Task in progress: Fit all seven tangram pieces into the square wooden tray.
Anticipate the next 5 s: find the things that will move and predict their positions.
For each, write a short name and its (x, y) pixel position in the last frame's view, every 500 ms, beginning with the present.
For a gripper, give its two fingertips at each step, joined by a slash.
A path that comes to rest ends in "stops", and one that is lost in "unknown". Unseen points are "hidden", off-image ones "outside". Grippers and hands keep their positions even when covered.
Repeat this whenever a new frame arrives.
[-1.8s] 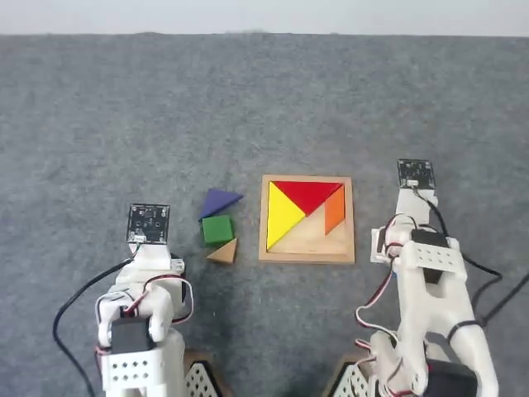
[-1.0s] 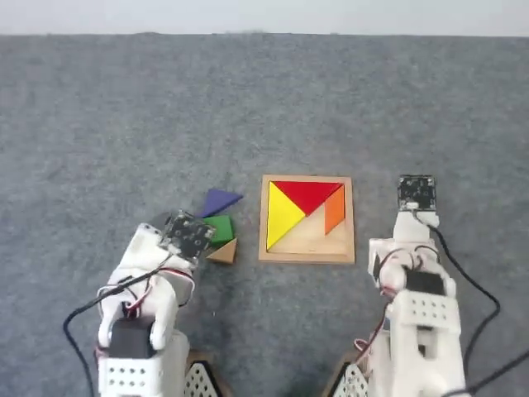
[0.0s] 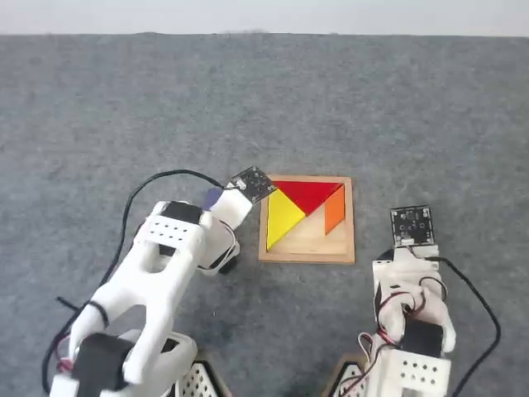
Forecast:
left gripper: (208, 245)/(226, 260) (209, 243)/(227, 258) (209, 241)/(228, 256) (210, 239)/(229, 253) (210, 235)/(230, 250) (210, 235)/(228, 250) (209, 230)/(226, 242) (210, 223)/(228, 234) (212, 220)/(237, 230) (215, 224)/(244, 234) (222, 230)/(244, 238)

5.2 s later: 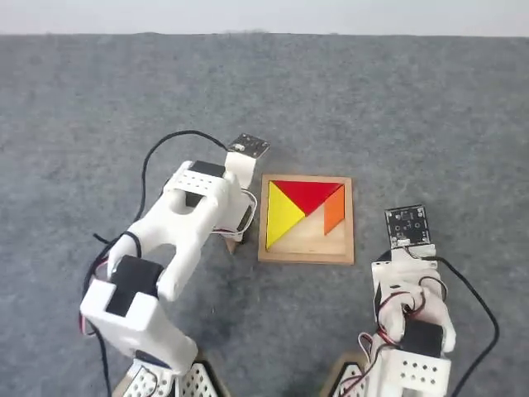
small tan triangle: (232, 238) hidden hidden hidden hidden hidden hidden hidden (319, 216) stops
left gripper: (225, 232)/(243, 239) (241, 215)/(259, 222) (298, 214)/(314, 223) (304, 214)/(323, 225) (310, 213)/(333, 226) (305, 215)/(326, 225) (302, 226)/(316, 237) (307, 230)/(319, 240) (251, 216)/(264, 223) (175, 206)/(203, 213) (179, 213)/(208, 221)

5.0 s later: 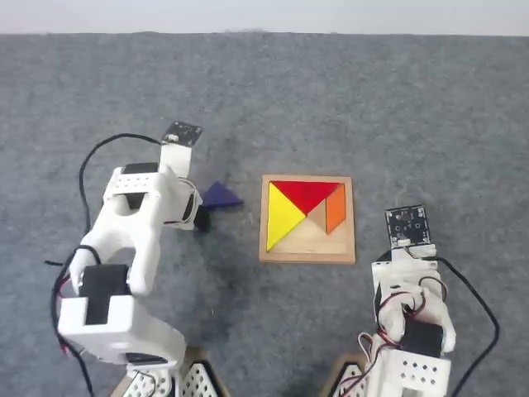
green square: (197, 216) (195, 216) hidden hidden hidden hidden (305, 232) stops
left gripper: (179, 213)/(208, 221) (181, 212)/(207, 219) (225, 216)/(249, 226) (285, 229)/(306, 245) (298, 227)/(320, 245) (298, 226)/(324, 247) (293, 222)/(314, 238) (279, 217)/(301, 231) (244, 205)/(269, 214) (209, 192)/(236, 197) (194, 190)/(223, 192)

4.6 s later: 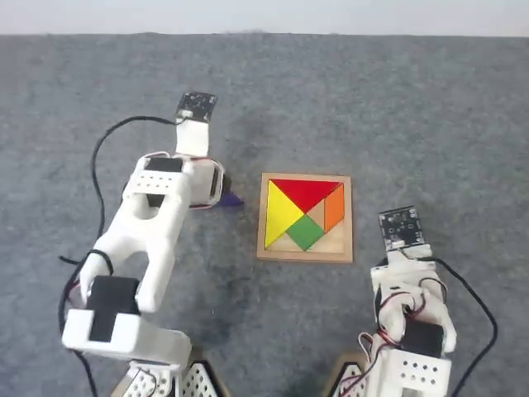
blue triangle: hidden hidden (403, 259) hidden (403, 259) (403, 259) (403, 259) (403, 259) (402, 258) (400, 257) (394, 245)
left gripper: (202, 189)/(230, 194) (192, 190)/(221, 192) (185, 191)/(214, 191) (185, 191)/(214, 191) (185, 192)/(214, 192) stops
right gripper: (386, 262)/(393, 261) (397, 256)/(404, 254) (403, 256)/(411, 251) (390, 278)/(405, 268) (405, 263)/(424, 260) (403, 258)/(423, 260) (398, 251)/(417, 259) (398, 246)/(416, 258) (398, 244)/(414, 260) (395, 247)/(411, 259) (390, 239)/(405, 245)

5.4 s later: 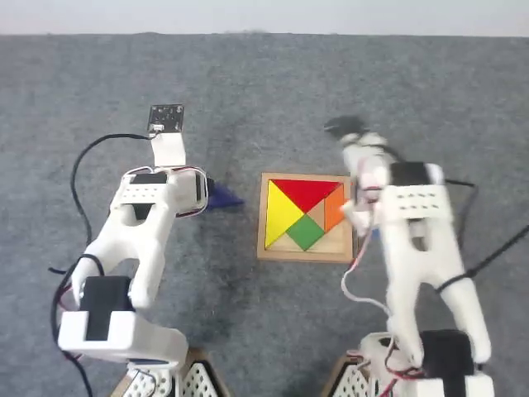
blue triangle: (377, 227) hidden hidden hidden hidden (331, 241) (331, 241) (331, 241) (330, 241) (326, 244) (325, 246)
right gripper: (369, 227)/(384, 221) (330, 245)/(331, 229) (331, 246)/(332, 230) (333, 247)/(332, 231) (336, 243)/(335, 226) (350, 232)/(355, 219) (363, 233)/(371, 225) (351, 241)/(358, 237) (348, 245)/(355, 240) (346, 248)/(352, 243) (350, 246)/(357, 242)

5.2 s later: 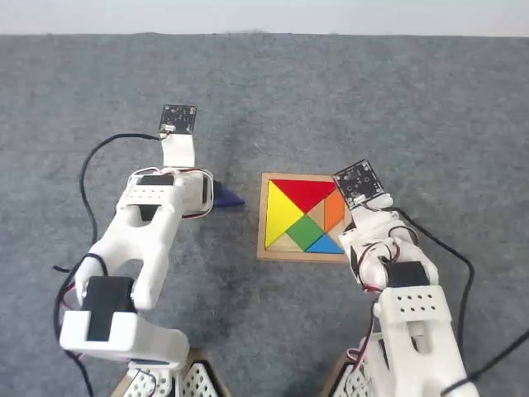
left gripper: (193, 196)/(221, 198) (193, 196)/(221, 198) (193, 196)/(221, 198) (193, 196)/(221, 198) (193, 195)/(221, 198) (188, 194)/(216, 196) (178, 193)/(206, 194) stops
right gripper: (354, 244)/(360, 240) (354, 244)/(360, 240) (354, 244)/(360, 240) (348, 247)/(355, 242) (332, 252)/(338, 247) (322, 252)/(328, 246) (331, 247)/(336, 241) (329, 244)/(335, 238) (323, 245)/(329, 240) stops

